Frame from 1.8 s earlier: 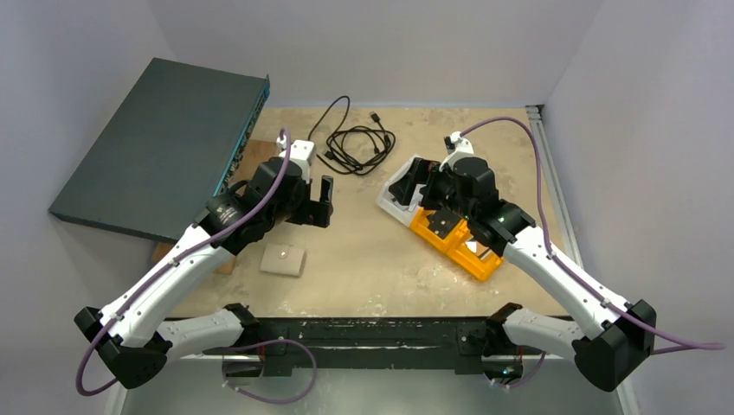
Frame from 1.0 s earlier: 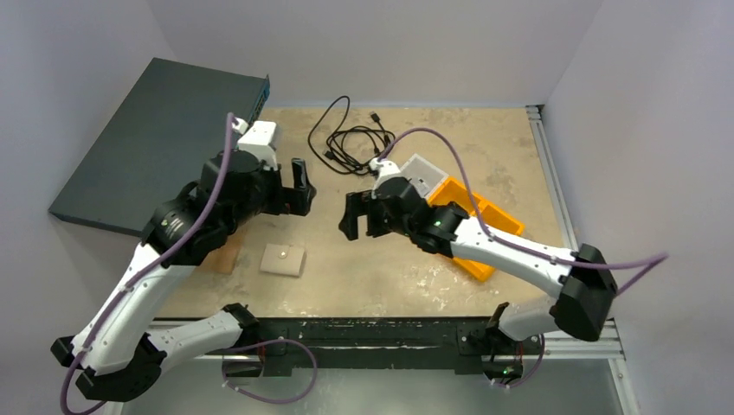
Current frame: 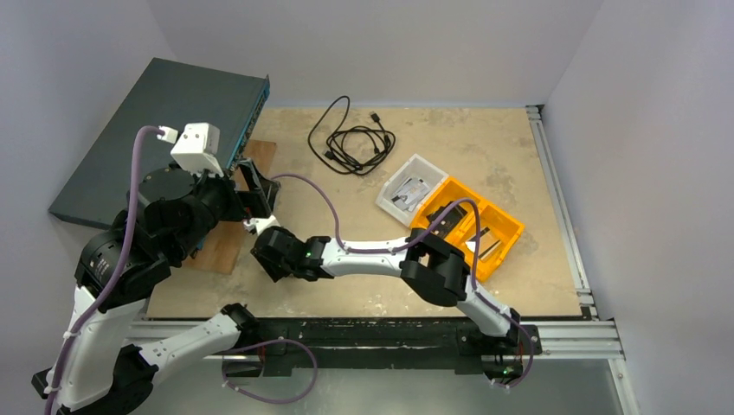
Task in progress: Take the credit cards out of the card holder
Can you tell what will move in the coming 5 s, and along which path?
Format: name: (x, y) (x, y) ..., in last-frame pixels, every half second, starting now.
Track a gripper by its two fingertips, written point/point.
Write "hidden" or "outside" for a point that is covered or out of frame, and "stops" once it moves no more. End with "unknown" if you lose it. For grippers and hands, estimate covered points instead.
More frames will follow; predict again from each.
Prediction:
beige card holder: hidden hidden hidden (343, 258) (353, 261) (359, 267) (357, 269) (354, 270) (370, 268) (366, 273) (366, 273)
robot's left gripper: (237, 183)/(277, 182) (238, 183)/(278, 182) (243, 186)/(283, 185) (264, 193)/(302, 194) (298, 232)/(330, 232) (324, 251)/(335, 250) (324, 252)/(333, 252) (324, 251)/(331, 251) (324, 254)/(331, 254) (335, 258)/(340, 258) (339, 261)/(345, 261)
robot's right gripper: (270, 266)/(280, 257) (272, 256)/(279, 250) (282, 251)/(285, 249) (319, 249)/(319, 249) (358, 250)/(358, 250) (366, 254)/(366, 254) (364, 250)/(364, 250) (358, 244)/(358, 244) (401, 253)/(401, 253) (406, 272)/(406, 272) (402, 268)/(411, 269)

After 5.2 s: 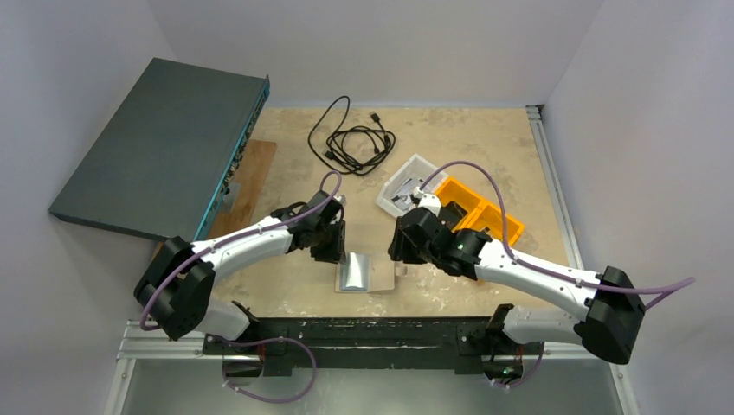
robot's left gripper: (340, 261)/(345, 261) (339, 259)/(344, 259) (346, 259)/(346, 259) (346, 256)/(347, 256) (342, 255)/(344, 255) (340, 259)/(347, 259) (349, 259)/(355, 259) (360, 263)/(365, 263) (371, 260)/(377, 259) (376, 261)/(383, 260) (364, 253)/(379, 252)
robot's right gripper: (390, 250)/(399, 251) (383, 265)/(384, 265) (384, 272)/(384, 272) (382, 272)/(382, 272) (379, 272)/(380, 272) (379, 272)/(379, 272) (377, 271)/(378, 271) (376, 271)/(379, 271) (373, 259)/(379, 259) (363, 271)/(364, 271) (373, 283)/(373, 283)

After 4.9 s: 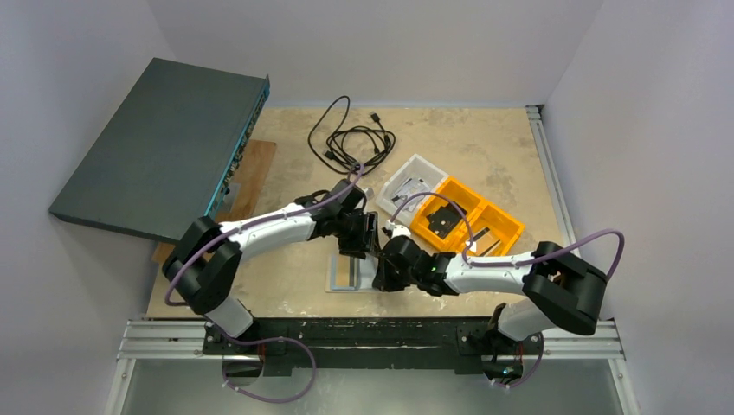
robot's left gripper: (367, 256)/(380, 255) (340, 258)/(347, 258) (337, 261)/(339, 261) (339, 265)/(339, 265) (347, 265)/(347, 265) (345, 265)/(345, 265) stops
robot's right gripper: (373, 284)/(374, 284) (364, 275)/(366, 275) (355, 270)/(358, 270) (352, 269)/(355, 270) (356, 268)/(359, 269) stops

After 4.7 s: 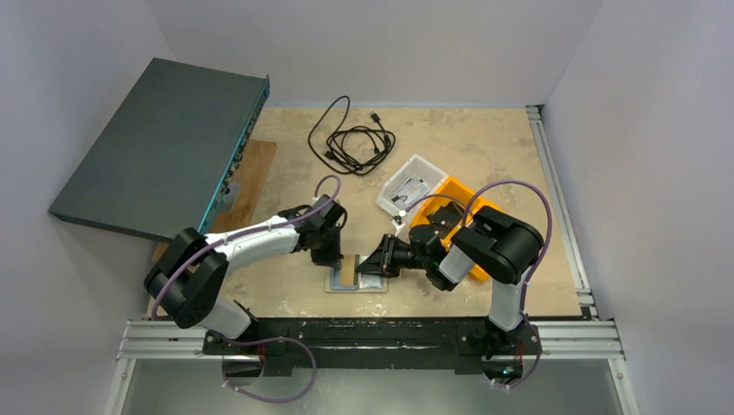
gold credit card: (350, 271) (351, 271) (351, 271) (351, 271) (355, 272) (358, 273) (358, 273) (358, 272) (360, 272) stops

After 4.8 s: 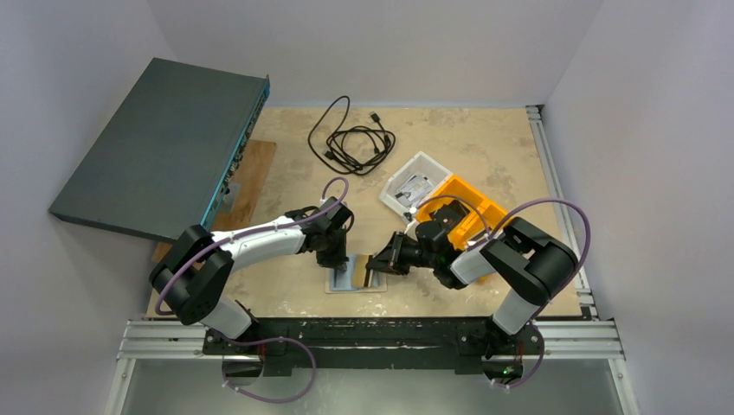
gold credit card: (364, 272) (368, 265) (378, 253) (417, 223) (461, 226) (487, 247) (488, 249) (490, 249) (490, 249) hidden hidden
robot's left gripper: (344, 267)/(344, 267) (344, 267)/(344, 267) (341, 257)/(341, 257) (334, 243)/(343, 243) (325, 238)/(349, 240) (326, 239)/(350, 241) (327, 240)/(351, 242) (322, 246)/(346, 247) (299, 256)/(323, 252) (296, 258)/(317, 253) (297, 262)/(317, 257)
robot's right gripper: (367, 266)/(367, 266) (374, 266)/(374, 266) (380, 244)/(380, 244) (426, 217)/(426, 217) (468, 218)/(468, 218) (493, 239)/(493, 239) (484, 230)/(500, 241) (435, 212)/(457, 223) (366, 244)/(381, 246) (340, 260)/(354, 259) (342, 263)/(353, 262)

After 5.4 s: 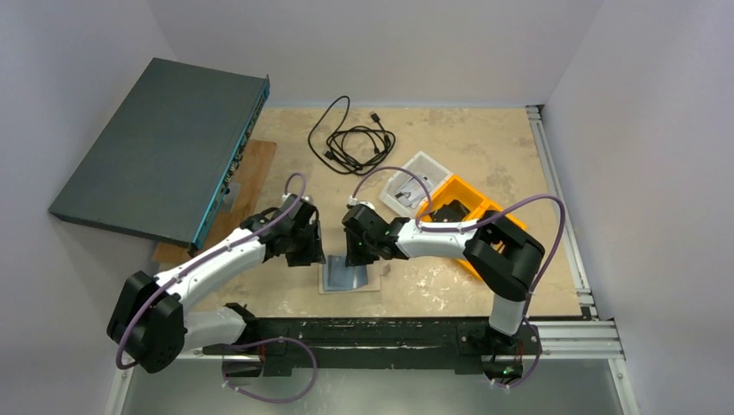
robot's left gripper: (312, 263)/(324, 260) (327, 265)/(333, 264) (330, 265)/(335, 264) (333, 266)/(338, 265) (340, 267)/(340, 267) (341, 265)/(342, 265) (347, 268)/(357, 266) (359, 264)/(373, 262) (365, 260)/(383, 257) (362, 259)/(383, 255) (339, 241)/(358, 238)
robot's right gripper: (347, 264)/(348, 264) (346, 264)/(346, 264) (345, 264)/(345, 264) (345, 264)/(345, 264) (341, 264)/(346, 263) (349, 259)/(358, 258) (357, 254)/(366, 253) (372, 252)/(381, 252) (378, 248)/(386, 248) (378, 248)/(385, 248) (359, 254)/(366, 253)

